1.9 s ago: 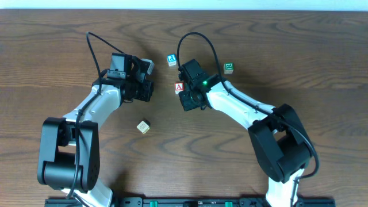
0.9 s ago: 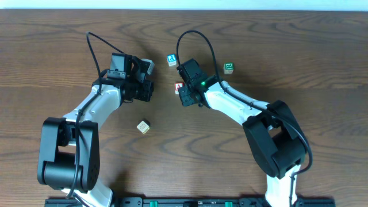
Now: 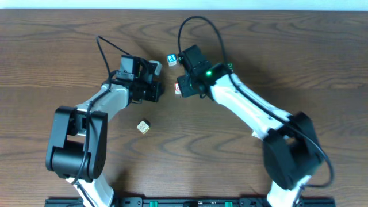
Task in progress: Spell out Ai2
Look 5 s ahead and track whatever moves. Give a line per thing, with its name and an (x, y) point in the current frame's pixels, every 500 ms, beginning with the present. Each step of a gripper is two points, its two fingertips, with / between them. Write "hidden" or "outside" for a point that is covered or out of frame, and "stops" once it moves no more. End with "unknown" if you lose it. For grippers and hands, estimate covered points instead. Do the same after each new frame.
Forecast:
robot's left gripper: (164, 91)/(165, 91) (174, 95)/(174, 95) (177, 95)/(177, 95) (177, 93)/(177, 93) (181, 95)/(182, 95) (182, 93)/(182, 93) (182, 92)/(182, 92) (173, 94)/(173, 94) (167, 82)/(167, 82) (173, 87)/(173, 87) (174, 86)/(174, 86)
robot's right gripper: (189, 82)/(189, 82) (213, 57)/(213, 57) (214, 58)/(214, 58) (214, 58)/(214, 58) (214, 58)/(214, 58) (214, 58)/(214, 58) (216, 58)/(216, 58) (226, 60)/(226, 60) (218, 79)/(218, 79) (211, 89)/(211, 89) (208, 84)/(208, 84)

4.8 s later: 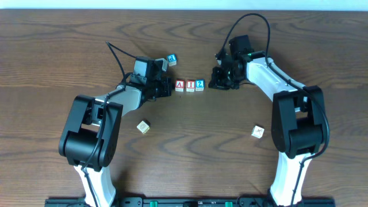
robot's left gripper: (174, 86)/(174, 86) (174, 86)/(175, 86) (175, 85)/(175, 85) (176, 86)/(176, 86) (165, 86)/(165, 86) (157, 110)/(157, 111) (140, 142)/(141, 142) (129, 131)/(159, 145) (125, 130)/(156, 143) (87, 130)/(117, 127) (89, 139)/(117, 134)
robot's right gripper: (210, 85)/(210, 85) (205, 86)/(205, 86) (204, 86)/(204, 86) (204, 86)/(204, 86) (216, 68)/(216, 68) (234, 102)/(234, 102) (262, 159)/(262, 159) (247, 164)/(278, 158) stops

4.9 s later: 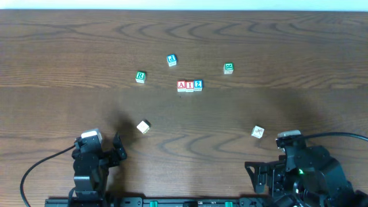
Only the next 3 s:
robot's right gripper: (246, 164)/(278, 158) (246, 164)/(278, 158) (246, 164)/(278, 158) (257, 133)/(290, 129) (252, 140)/(281, 138) (250, 142)/(279, 139) (250, 142)/(279, 139)

